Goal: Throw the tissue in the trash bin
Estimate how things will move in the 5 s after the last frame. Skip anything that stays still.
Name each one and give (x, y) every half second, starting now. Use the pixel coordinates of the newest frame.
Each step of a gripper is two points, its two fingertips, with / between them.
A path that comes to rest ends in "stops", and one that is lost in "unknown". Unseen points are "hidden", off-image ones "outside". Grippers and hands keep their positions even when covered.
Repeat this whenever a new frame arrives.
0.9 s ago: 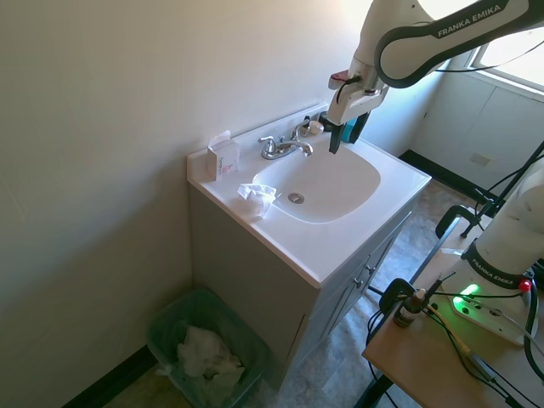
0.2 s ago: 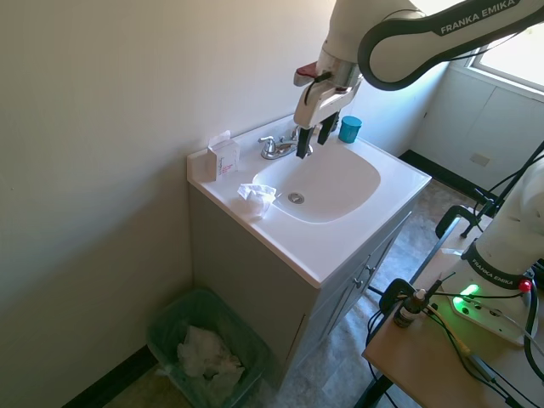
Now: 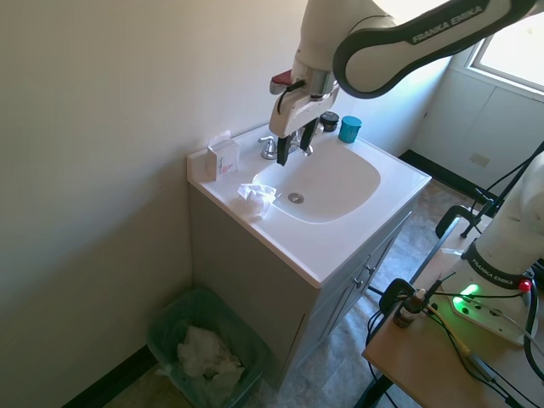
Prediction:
crumpled white tissue: (258, 199) (258, 199) (257, 200) (257, 201) (256, 201) (254, 195) (252, 189) (227, 211) (203, 253) (202, 265) (212, 298)
black two-finger robot gripper: (281, 165)/(303, 150) (259, 185)/(282, 170) (246, 197)/(267, 183) (249, 199)/(264, 188) (251, 197)/(261, 190) (252, 189)/(260, 184) (253, 180)/(259, 177) (229, 202)/(234, 199) (203, 245)/(208, 241) (201, 258)/(206, 254) (201, 263)/(211, 254)

